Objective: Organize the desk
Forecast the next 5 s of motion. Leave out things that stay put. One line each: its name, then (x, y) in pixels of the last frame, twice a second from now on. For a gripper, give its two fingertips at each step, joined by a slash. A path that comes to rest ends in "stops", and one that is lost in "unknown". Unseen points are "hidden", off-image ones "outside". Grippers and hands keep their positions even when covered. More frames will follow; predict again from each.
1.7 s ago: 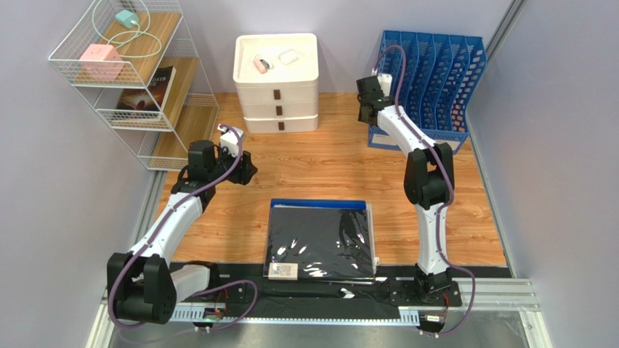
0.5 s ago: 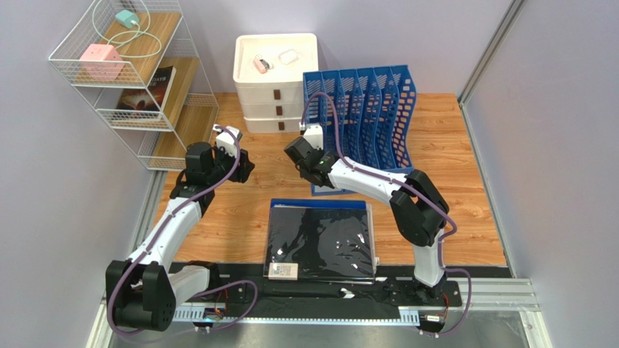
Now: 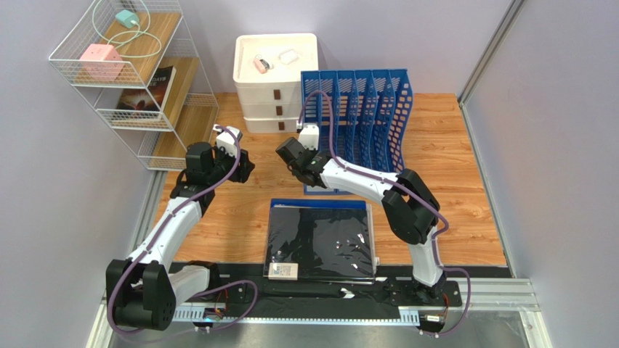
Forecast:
robot's left gripper: (241, 159)/(254, 165) (241, 161)/(254, 166) (253, 171)/(264, 184) (286, 172)/(294, 182) (294, 161)/(305, 169) (299, 167)/(309, 175) (297, 161)/(306, 168) (285, 143)/(305, 159) (262, 201)/(268, 214) (258, 227)/(258, 236) (261, 241)/(260, 250)
robot's right gripper: (304, 166)/(304, 166) (294, 169)/(322, 168) (335, 199)/(367, 203) (365, 210)/(393, 223) (352, 225)/(382, 234) (355, 231)/(385, 238) (354, 245)/(385, 248) (358, 261)/(389, 260) (362, 263)/(391, 264) (357, 262)/(385, 264) (350, 261)/(377, 265)

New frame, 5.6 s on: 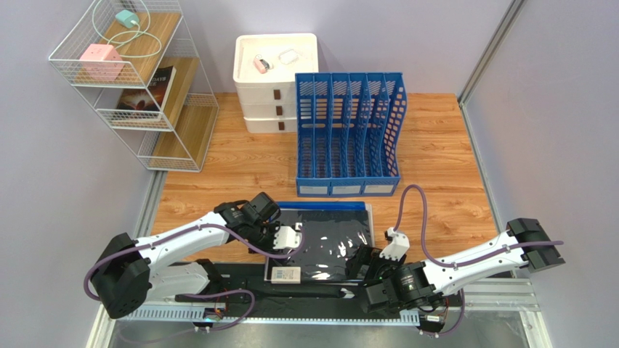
black plastic-wrapped folder: (320, 246) (315, 244) (308, 242) (308, 242) (309, 242) (312, 243) (312, 241) (318, 233) (328, 231) stops
robot's left gripper: (270, 244)/(268, 253) (275, 239)/(274, 249) (289, 233)/(289, 241) (260, 225)/(260, 234) (250, 239)/(249, 246) (256, 240)/(255, 246) (256, 238)/(256, 244) (266, 239)/(265, 244) (274, 238)/(273, 244) (275, 237)/(274, 242) (273, 220)/(274, 226)
robot's right gripper: (347, 264)/(374, 269) (344, 258)/(370, 264) (338, 254)/(360, 262) (339, 254)/(362, 262) (339, 262)/(362, 269) (339, 268)/(363, 274) (339, 265)/(360, 271) (329, 259)/(344, 269) (329, 253)/(338, 258) (332, 262)/(361, 262) (355, 237)/(385, 246)

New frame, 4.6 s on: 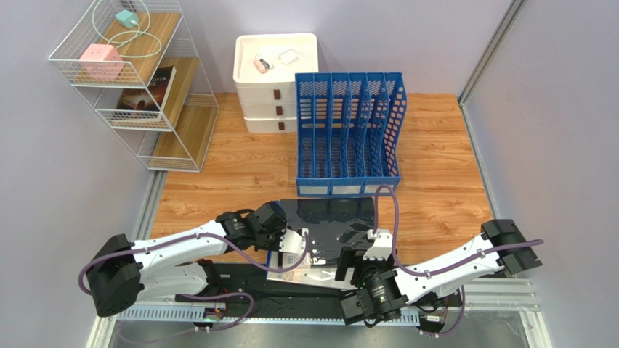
black plastic-wrapped folder: (329, 232) (328, 232) (325, 231) (324, 231) (323, 231) (327, 231) (328, 229) (326, 226) (324, 224) (324, 222) (321, 220)
robot's left gripper: (275, 235)/(274, 241) (272, 215)/(272, 221) (274, 216)/(275, 223) (276, 221)/(276, 227) (267, 229)/(267, 235) (273, 235)/(272, 242) (275, 234)/(274, 240) (273, 232)/(272, 238) stops
robot's right gripper: (340, 259)/(370, 260) (363, 233)/(392, 244) (360, 240)/(384, 256) (353, 242)/(375, 258) (353, 243)/(375, 259) (353, 245)/(376, 261) (355, 243)/(377, 259) (352, 237)/(373, 252) (352, 240)/(365, 251) (344, 237)/(352, 247) (343, 237)/(345, 241)

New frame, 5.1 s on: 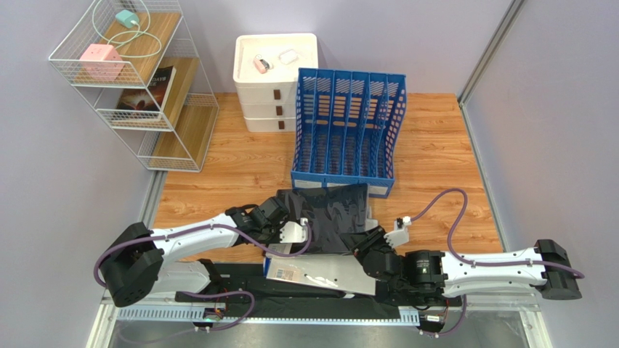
black plastic-wrapped folder: (320, 220) (312, 218) (317, 213) (330, 196) (351, 180) (388, 161) (393, 142) (389, 129) (376, 122) stops
robot's left gripper: (269, 229)/(269, 236) (269, 190)/(276, 207) (238, 174)/(255, 187) (240, 177)/(256, 190) (241, 179)/(257, 191) stops
robot's right gripper: (342, 237)/(345, 240) (329, 235)/(332, 237) (334, 223)/(339, 224) (352, 195)/(358, 195) (370, 166)/(377, 165) (412, 131)/(420, 132) (413, 104)/(421, 105) (397, 87)/(404, 88) (383, 74)/(390, 74) (373, 76)/(380, 76) (372, 76)/(385, 77)

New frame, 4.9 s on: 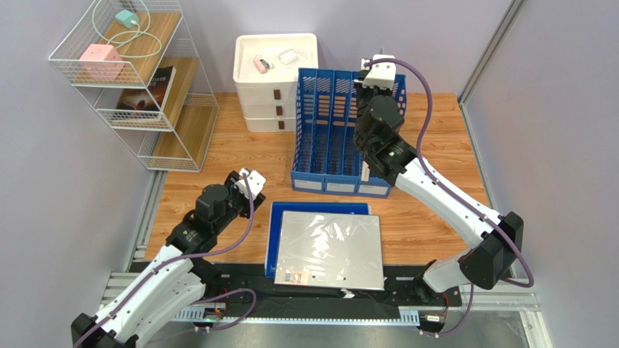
robot's left gripper: (244, 181)/(259, 194) (243, 180)/(258, 193) (243, 180)/(258, 193) (242, 180)/(258, 193) (242, 180)/(258, 192) (243, 180)/(259, 193) (244, 182)/(259, 195) (244, 182)/(259, 195) (244, 182)/(259, 195) (247, 184)/(262, 198) (261, 200)/(269, 214)
robot's right gripper: (374, 76)/(384, 77) (371, 82)/(397, 88) (364, 104)/(389, 108) (364, 107)/(378, 109) (368, 111)/(374, 112) (381, 123)/(388, 124) (376, 109)/(383, 110) (377, 119)/(383, 120) (369, 123)/(393, 128) (387, 140)/(417, 152) (373, 226)/(399, 238)

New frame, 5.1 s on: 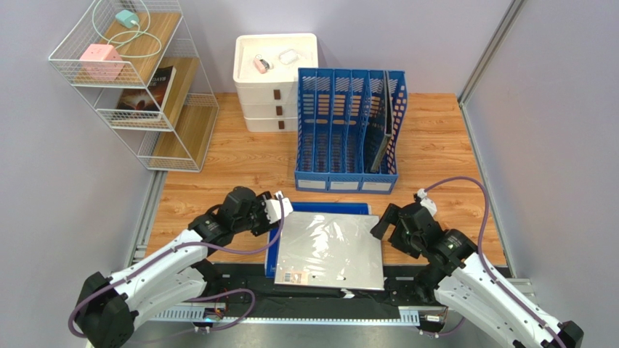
white plastic-wrapped folder: (329, 251) (329, 251) (329, 251) (324, 248) (315, 241) (305, 236) (303, 238) stops
blue folder: (318, 240) (318, 240) (318, 240) (317, 240) (310, 235) (302, 231) stops
robot's left gripper: (267, 206)/(274, 221) (272, 214)/(276, 229) (275, 218)/(278, 233) (276, 218)/(279, 233) (278, 217)/(281, 232) (280, 214)/(284, 229) (281, 213)/(284, 228) (262, 201)/(267, 216) (247, 213)/(250, 228) (251, 217)/(253, 231) (256, 218)/(258, 232)
robot's right gripper: (372, 232)/(396, 244) (369, 256)/(395, 269) (362, 265)/(388, 278) (351, 261)/(373, 276) (346, 244)/(365, 259) (337, 238)/(355, 253) (334, 243)/(352, 257) (343, 247)/(361, 262) (338, 261)/(358, 276) (331, 266)/(349, 281) (332, 267)/(350, 283)

